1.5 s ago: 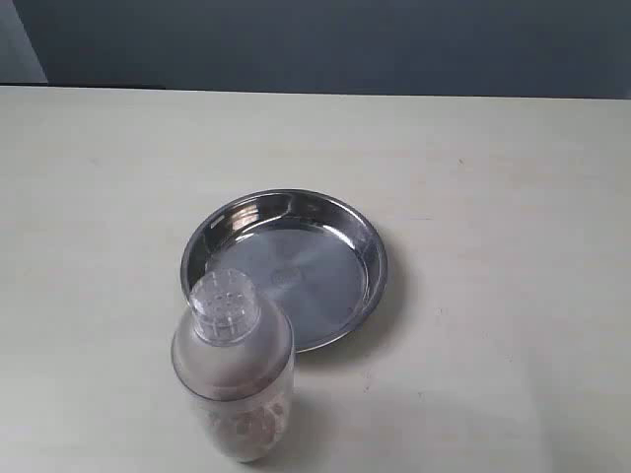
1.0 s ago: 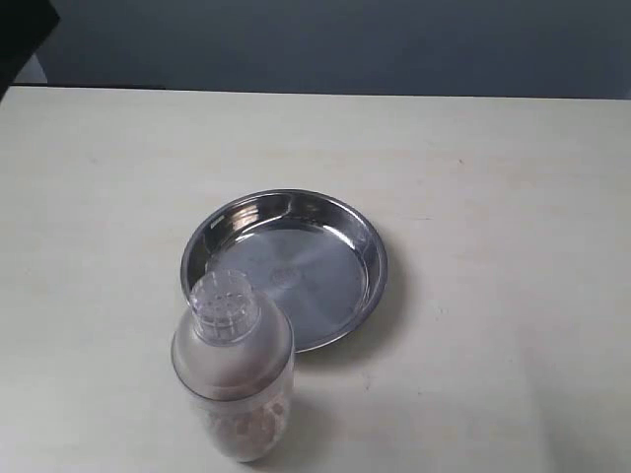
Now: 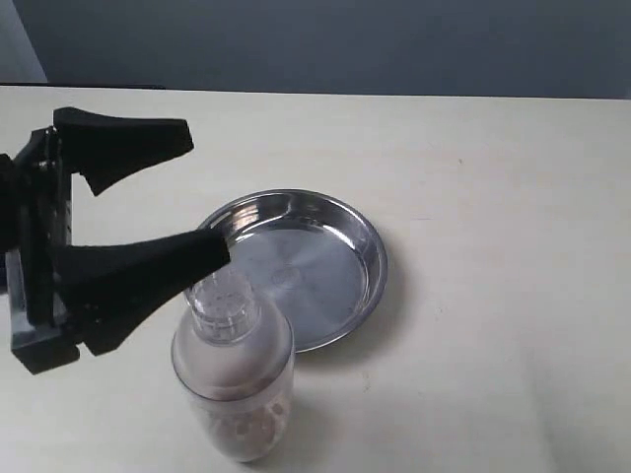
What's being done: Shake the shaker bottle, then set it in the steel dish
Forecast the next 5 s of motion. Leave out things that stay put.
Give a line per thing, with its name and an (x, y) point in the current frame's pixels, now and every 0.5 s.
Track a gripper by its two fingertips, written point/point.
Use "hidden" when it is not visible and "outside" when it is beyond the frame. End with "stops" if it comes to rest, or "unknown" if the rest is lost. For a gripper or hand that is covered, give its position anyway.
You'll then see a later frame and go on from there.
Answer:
clear plastic shaker bottle: (235, 367) (235, 367) (235, 367) (235, 367) (232, 360) (231, 355) (231, 353) (231, 353) (232, 341) (237, 347) (241, 344)
robot's left gripper: (174, 122)/(199, 232) (182, 205)/(209, 319) (207, 217)/(233, 346) (220, 235)/(251, 341) (232, 263)/(260, 361) (237, 293)/(264, 385) (236, 298)/(264, 386) (235, 298)/(264, 385) (239, 286)/(268, 372) (251, 296)/(277, 385) (256, 290)/(290, 373)

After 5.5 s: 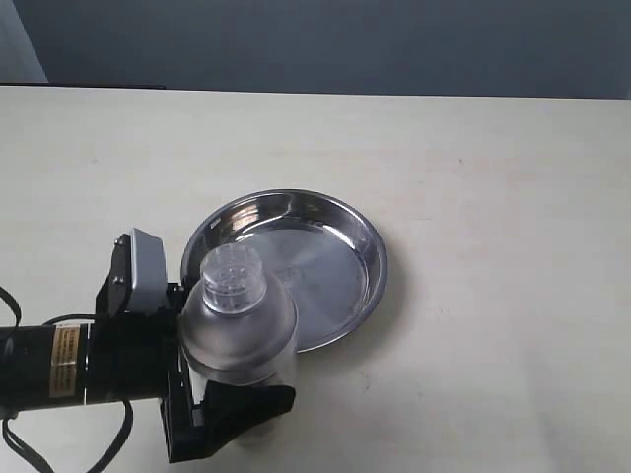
clear plastic shaker bottle: (240, 344) (238, 351) (238, 344) (238, 338) (238, 339) (235, 293) (232, 171) (260, 150) (252, 163) (240, 151) (266, 120)
robot's left gripper: (256, 293)/(290, 373) (256, 299)/(288, 383) (257, 314)/(288, 396) (255, 315)/(285, 385) (259, 322)/(285, 395) (250, 285)/(282, 349) (192, 145)/(252, 179) (217, 145)/(287, 175) (225, 169)/(295, 194) (219, 164)/(291, 185) (238, 132)/(312, 159)

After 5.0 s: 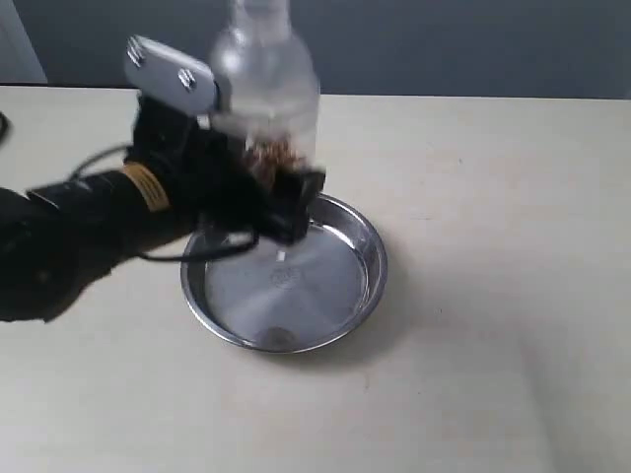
clear plastic shaker bottle: (266, 120) (271, 84) (276, 49) (273, 78) (269, 124) (264, 170) (267, 200) (271, 123) (256, 123) (219, 154) (192, 123)
robot's left gripper: (238, 132)/(312, 159) (236, 154)/(310, 178) (249, 117)/(328, 145) (237, 129)/(314, 150) (243, 37)/(333, 64) (233, 114)/(312, 137) (240, 190)/(311, 222) (241, 109)/(322, 133) (227, 138)/(304, 164) (255, 115)/(334, 150) (199, 121)/(275, 145)

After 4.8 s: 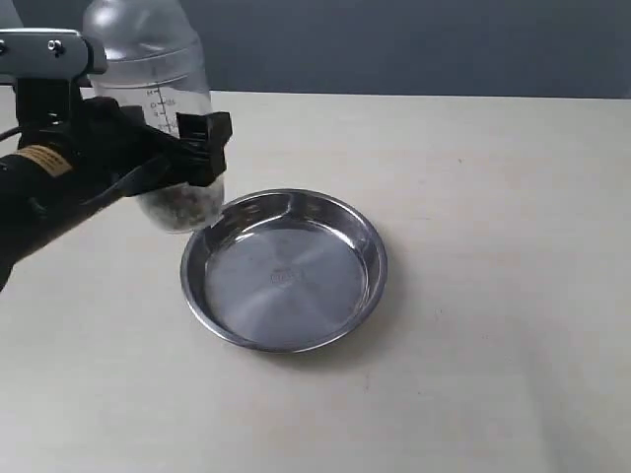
clear plastic shaker bottle: (156, 97) (247, 162) (259, 168) (271, 173) (258, 167) (252, 130) (268, 98) (274, 138) (259, 131) (255, 69) (274, 123)
robot's left gripper: (138, 110)/(218, 109) (217, 166)/(290, 186) (227, 173)/(297, 203) (234, 169)/(303, 206) (228, 166)/(297, 200) (244, 85)/(323, 117) (244, 109)/(320, 140) (248, 177)/(317, 209) (239, 91)/(317, 121) (243, 151)/(314, 185) (244, 128)/(315, 164)

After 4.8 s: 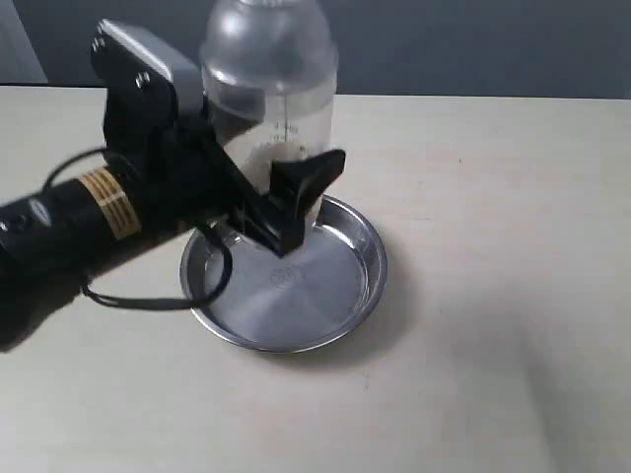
clear plastic shaker bottle: (271, 103) (278, 152) (284, 193) (290, 205) (292, 211) (296, 216) (298, 222) stops
robot's left gripper: (252, 91)/(328, 131) (251, 188)/(313, 219) (258, 174)/(322, 201) (265, 195)/(325, 220) (275, 202)/(334, 229) (272, 200)/(332, 229) (268, 191)/(340, 226) (262, 135)/(342, 175) (224, 75)/(317, 123) (133, 68)/(134, 68) (55, 71)/(56, 72)

